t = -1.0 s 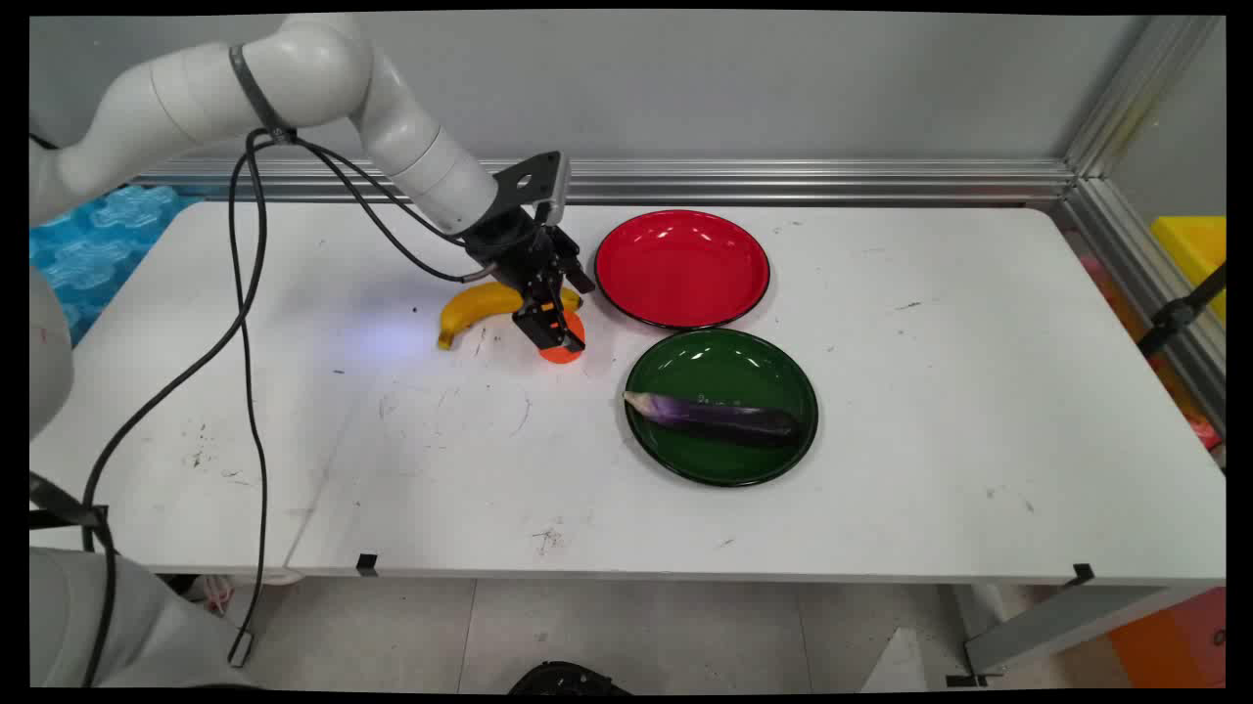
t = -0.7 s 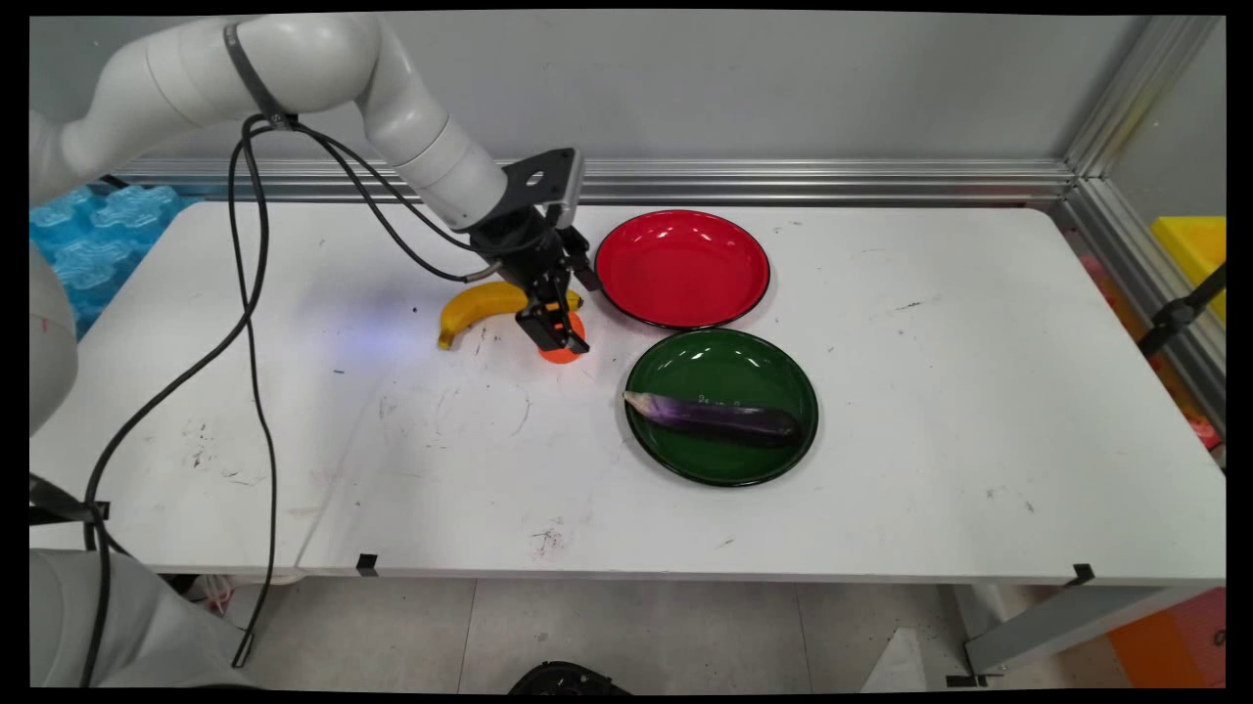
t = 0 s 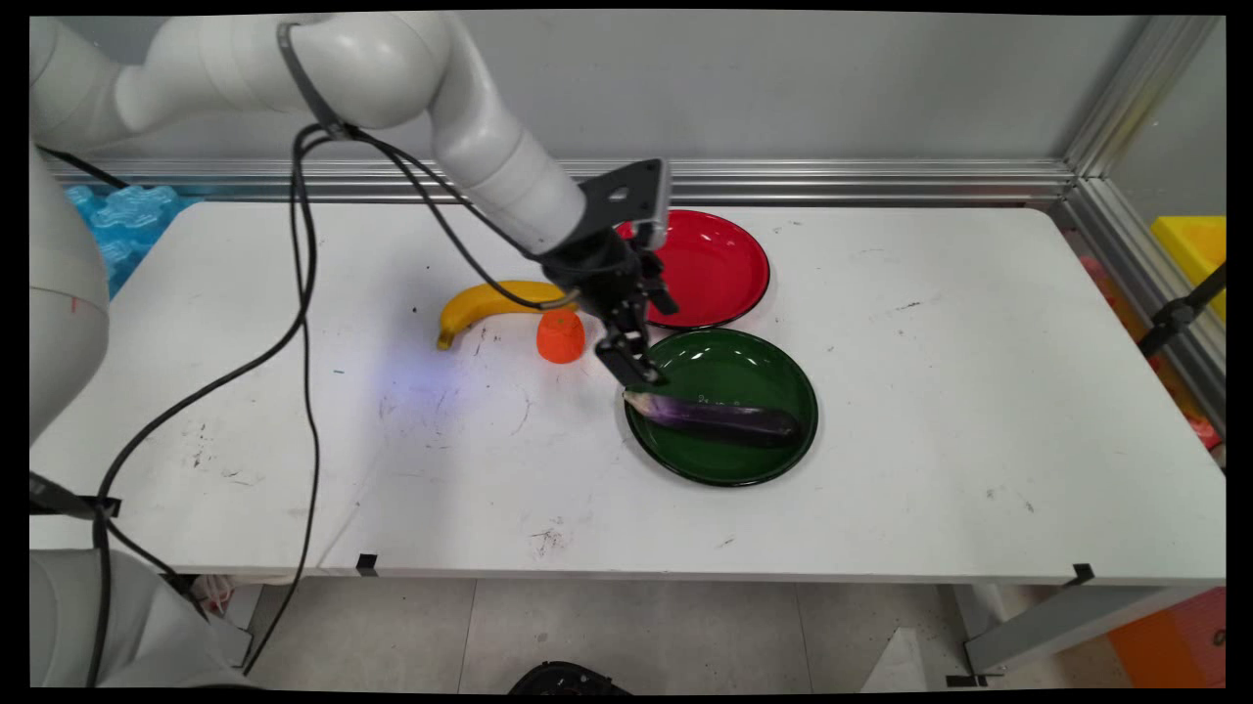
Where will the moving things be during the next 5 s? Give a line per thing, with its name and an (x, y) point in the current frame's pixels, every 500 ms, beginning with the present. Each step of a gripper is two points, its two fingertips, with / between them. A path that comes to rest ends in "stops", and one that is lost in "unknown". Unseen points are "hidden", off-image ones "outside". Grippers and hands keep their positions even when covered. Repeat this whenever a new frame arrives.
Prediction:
purple eggplant: (717, 417) (717, 417) (717, 417) (717, 416) (720, 409) (718, 379) (689, 362) (619, 363) (560, 366) (544, 373) (551, 373)
black gripper: (656, 379)/(671, 311) (706, 418)/(718, 348) (724, 442)/(738, 372) (731, 447)/(744, 390) (742, 428)/(748, 397) (740, 399)/(747, 368) (709, 381)/(718, 350) (637, 381)/(647, 350) (577, 384)/(588, 353) (564, 393)/(574, 361) (572, 394)/(582, 362)

